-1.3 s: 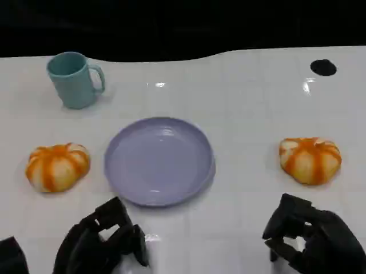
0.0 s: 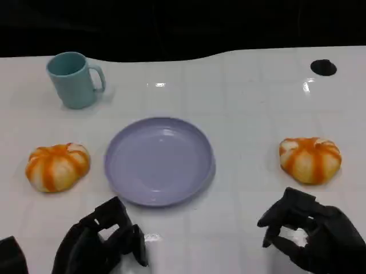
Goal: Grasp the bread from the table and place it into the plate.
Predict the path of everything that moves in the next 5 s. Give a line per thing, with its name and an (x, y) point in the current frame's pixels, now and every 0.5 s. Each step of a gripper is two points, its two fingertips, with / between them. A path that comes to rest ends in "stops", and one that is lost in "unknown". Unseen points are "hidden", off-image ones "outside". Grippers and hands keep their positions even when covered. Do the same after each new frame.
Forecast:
orange striped bread roll: (310, 160) (310, 160) (310, 160) (310, 160) (310, 160) (310, 160) (310, 160) (309, 158) (308, 157) (306, 156) (292, 147)
right gripper: (271, 239)/(259, 225) (281, 211)/(266, 167) (289, 193)/(280, 138) (297, 194)/(284, 139) (304, 195)/(288, 140) (310, 195)/(292, 141) (312, 193)/(296, 140) (305, 187)/(293, 136) (300, 182)/(291, 140) (297, 180)/(290, 147) (282, 172)/(277, 139)

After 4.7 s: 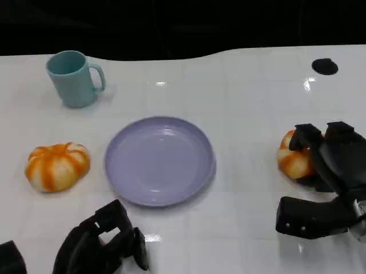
orange striped bread roll: (306, 155) (283, 143) (224, 145) (197, 150) (170, 154) (154, 171) (151, 175) stops
right gripper: (296, 180)/(290, 148) (272, 167)/(268, 133) (221, 171)/(211, 138) (196, 175)/(182, 138) (170, 180)/(154, 139) (159, 187)/(144, 131) (174, 194)/(160, 132) (204, 201)/(199, 170) (223, 212)/(223, 195) (239, 225)/(242, 215) (254, 238)/(261, 236)

